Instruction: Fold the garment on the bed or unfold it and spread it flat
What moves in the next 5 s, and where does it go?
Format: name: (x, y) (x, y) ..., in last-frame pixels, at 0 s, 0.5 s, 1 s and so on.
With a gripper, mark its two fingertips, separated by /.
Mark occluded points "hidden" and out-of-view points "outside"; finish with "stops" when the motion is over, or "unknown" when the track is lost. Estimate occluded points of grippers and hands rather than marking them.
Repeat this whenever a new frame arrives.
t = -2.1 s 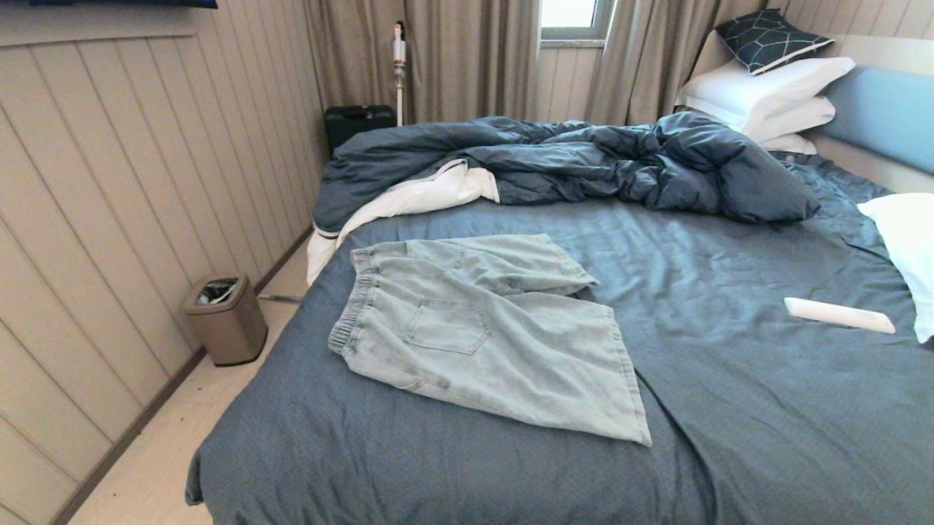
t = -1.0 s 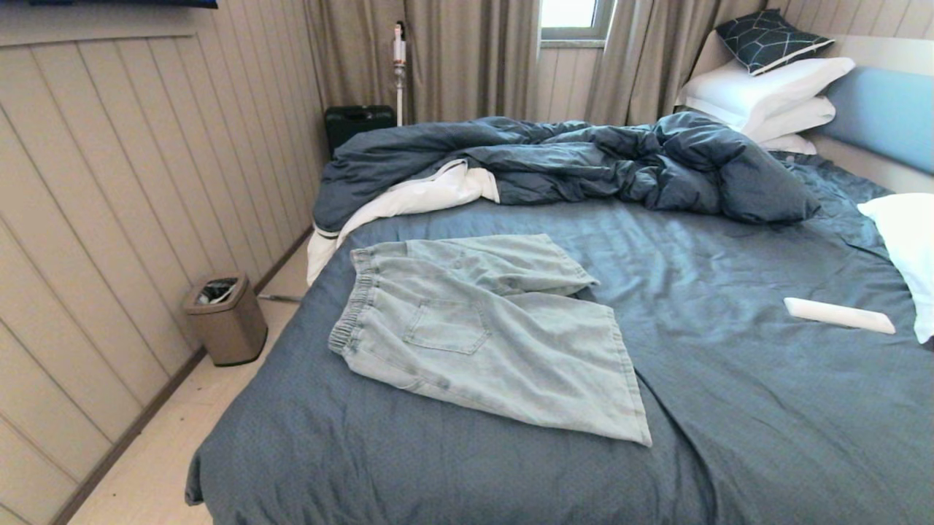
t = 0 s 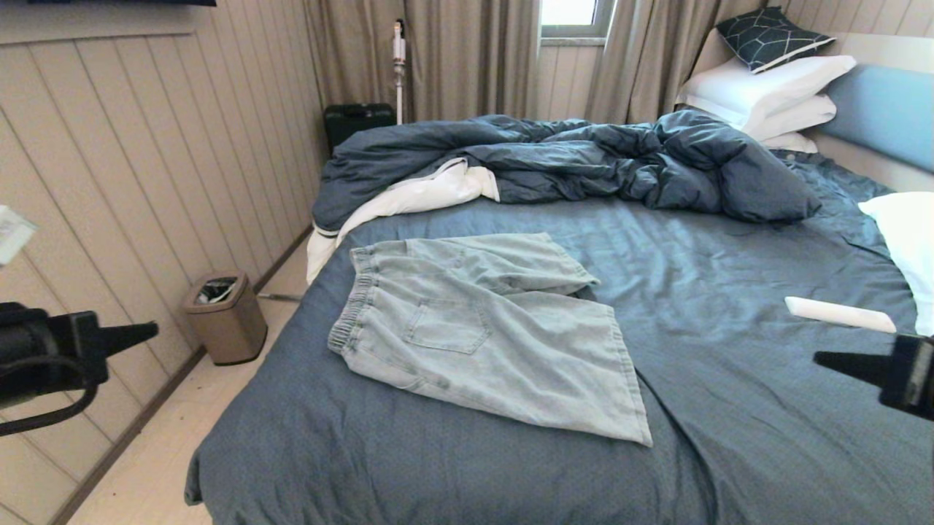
robot's left gripper: (154, 332)/(156, 332) (298, 353)/(299, 352) (332, 321)/(355, 313) (323, 328)/(356, 316) (329, 354)/(366, 341) (348, 341)/(387, 327) (341, 337)/(381, 322) (349, 340)/(373, 331) (358, 339)/(360, 338) stops
robot's right gripper: (806, 354)/(809, 355) (731, 394)/(733, 395) (702, 387)/(741, 408) (702, 381)/(760, 413) (705, 402)/(772, 438) (686, 404)/(751, 444) (681, 412)/(747, 452) (682, 419)/(748, 461) (666, 413)/(729, 453) (610, 424)/(669, 456) (595, 427)/(653, 459)

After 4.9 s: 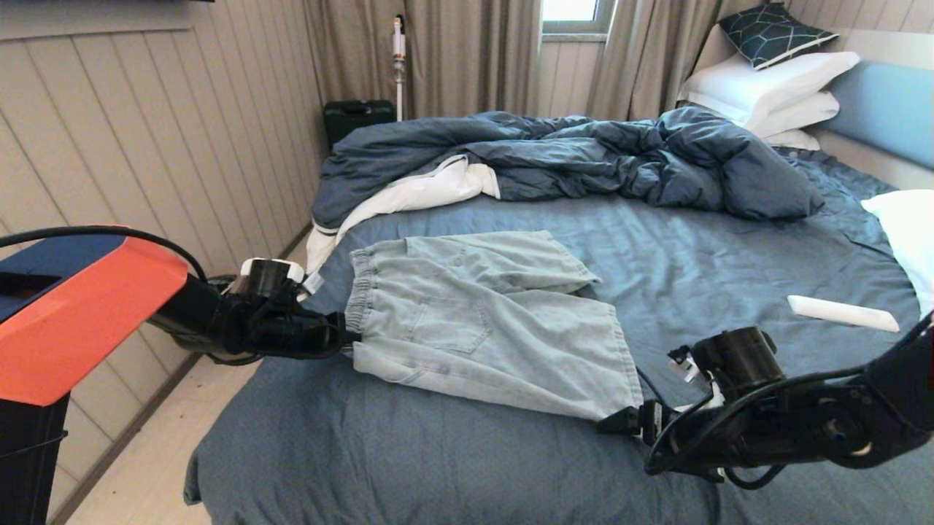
light blue denim shorts: (493, 328) (493, 328) (493, 328) (493, 328) (493, 328) (492, 332) (501, 350) (503, 380) (506, 408) (504, 419) (502, 385)
robot's left gripper: (358, 342)/(359, 341) (358, 342)/(360, 341) (358, 343)/(360, 342) (358, 339)/(360, 339) (358, 340)/(360, 340) (354, 356)/(356, 355) (352, 372)/(354, 372) (340, 414)/(342, 414) (335, 452)/(337, 452) (323, 472)/(325, 472) (330, 373)/(332, 373)
robot's right gripper: (597, 431)/(655, 462) (594, 404)/(648, 440) (590, 389)/(638, 438) (589, 384)/(638, 432) (598, 404)/(623, 426) (619, 426)/(625, 431) (650, 449)/(656, 454) (680, 481)/(686, 487) outside outside (719, 435)/(725, 440)

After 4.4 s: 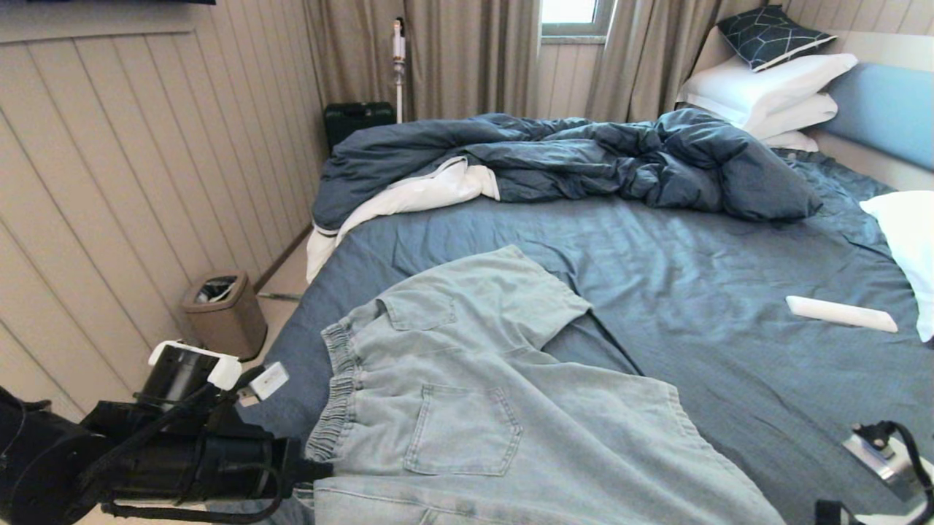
light blue denim shorts: (505, 426) (503, 392) (501, 358) (498, 330) (496, 315) (492, 316) (497, 335) (508, 362) (518, 389) (530, 416) (537, 435)
robot's left gripper: (325, 473)/(327, 473) (329, 396)/(331, 396) (328, 318)/(330, 317) (332, 311)/(333, 310) (334, 300)/(336, 300) (330, 302)/(332, 301) (319, 341)/(321, 340) (317, 400)/(320, 400) (306, 429)/(308, 428) (296, 457)/(298, 456) (293, 478)/(296, 478)
robot's right gripper: outside (729, 455)/(735, 460) (673, 348)/(678, 352) (629, 279)/(634, 283) (605, 233)/(610, 237) (592, 229)/(597, 233) (625, 261)/(631, 265) (704, 310)/(710, 315) (783, 384)/(791, 389) (857, 438)/(864, 444) (899, 472)/(906, 478)

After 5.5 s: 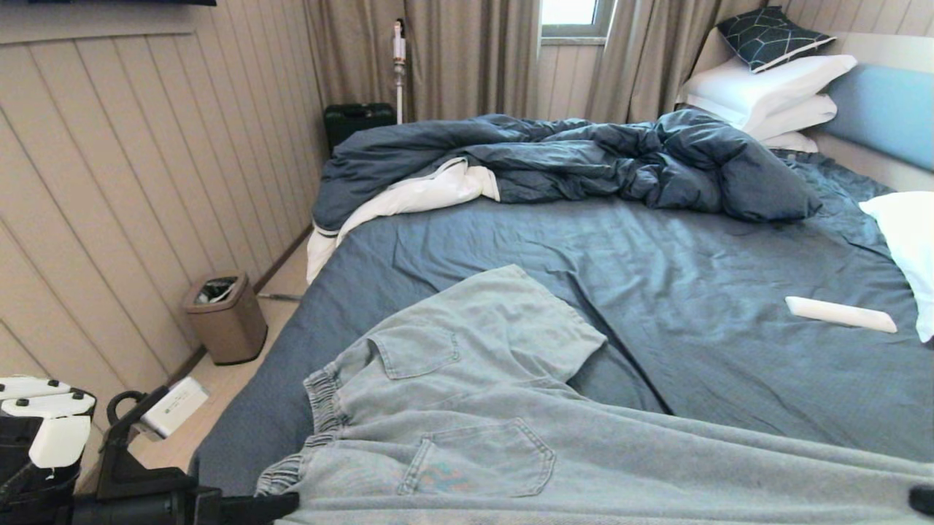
light blue denim shorts: (537, 443) (523, 415) (513, 371) (491, 347) (475, 345) (466, 348) (459, 352) stops
robot's left gripper: (286, 496)/(289, 496) (299, 449)/(302, 448) (316, 358)/(318, 358) (329, 328)/(331, 327) (311, 316)/(312, 315) (314, 332)/(316, 331) (309, 343)/(335, 331) (288, 329)/(329, 312) (285, 329)/(332, 311) (262, 339)/(315, 317) (266, 352)/(321, 332)
robot's right gripper: (922, 493)/(928, 497) (881, 410)/(887, 416) (691, 268)/(698, 273) (604, 222)/(609, 226) (567, 231)/(572, 234) (545, 243)/(554, 248) (536, 234)/(565, 252) (538, 227)/(575, 251) (539, 227)/(580, 253) (541, 226)/(583, 253) (548, 234)/(588, 259)

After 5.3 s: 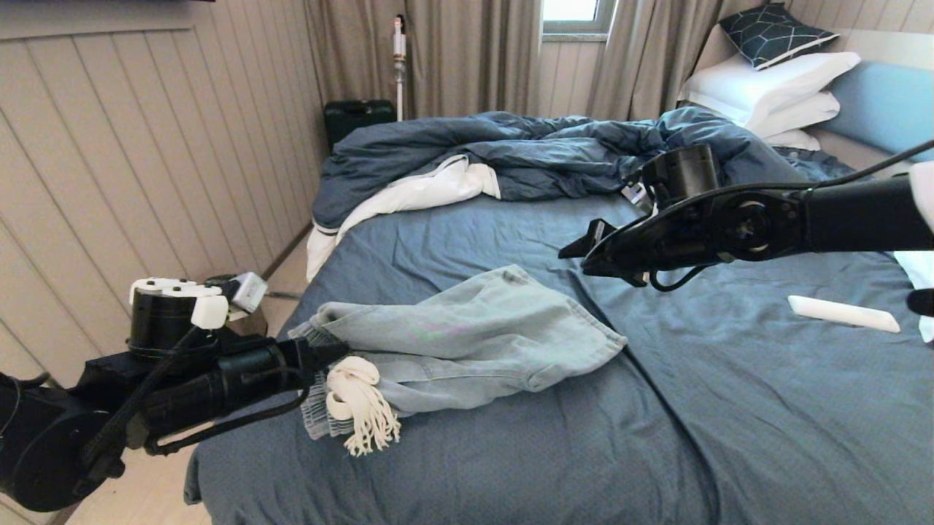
robot's left gripper: (307, 358)/(347, 349) (376, 346)/(377, 346) (385, 333)/(386, 333) (374, 311)/(375, 310) (380, 311)/(381, 311) (369, 304)/(370, 303) (329, 340)/(331, 340) (302, 372)/(336, 356) (277, 396)/(323, 365) (301, 388)/(348, 351) (297, 392)/(348, 352)
robot's right gripper: (561, 253)/(586, 267) (582, 282)/(583, 283) (589, 288)/(591, 289) (584, 297)/(585, 297) (588, 303)/(590, 304) (595, 305)/(596, 306) (592, 307)/(594, 308) (603, 302)/(605, 302) (616, 292)/(617, 293) stops

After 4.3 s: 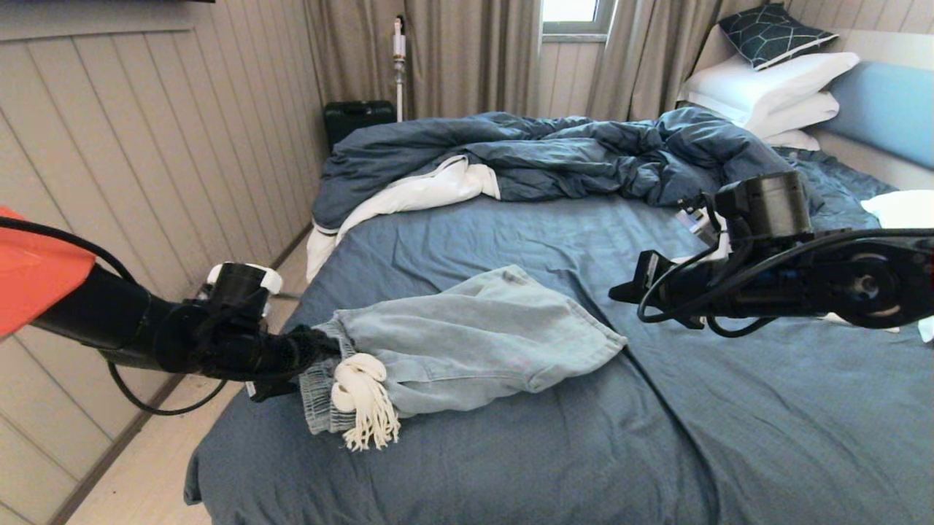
light blue denim shorts: (455, 349) (455, 349) (455, 349) (455, 349) (455, 349) (457, 349) (458, 349) (456, 350) (436, 357) (419, 364) (443, 362)
robot's left gripper: (294, 390)/(341, 354) (298, 391)/(348, 352) (270, 391)/(321, 346) (280, 385)/(329, 338) (307, 394)/(356, 351) (326, 398)/(375, 359) (343, 397)/(381, 368) (355, 389)/(366, 380) (328, 403)/(340, 394) (284, 396)/(297, 387) (352, 361)/(365, 353)
robot's right gripper: (612, 292)/(614, 293) (613, 296)/(615, 297) (612, 297)/(613, 298) (611, 300)/(613, 301) (612, 304)/(613, 304) (604, 310)/(606, 311) (607, 313)/(608, 314) (609, 314)/(611, 315) (610, 319)/(612, 320) (615, 322)/(617, 323) (632, 323)/(633, 324)

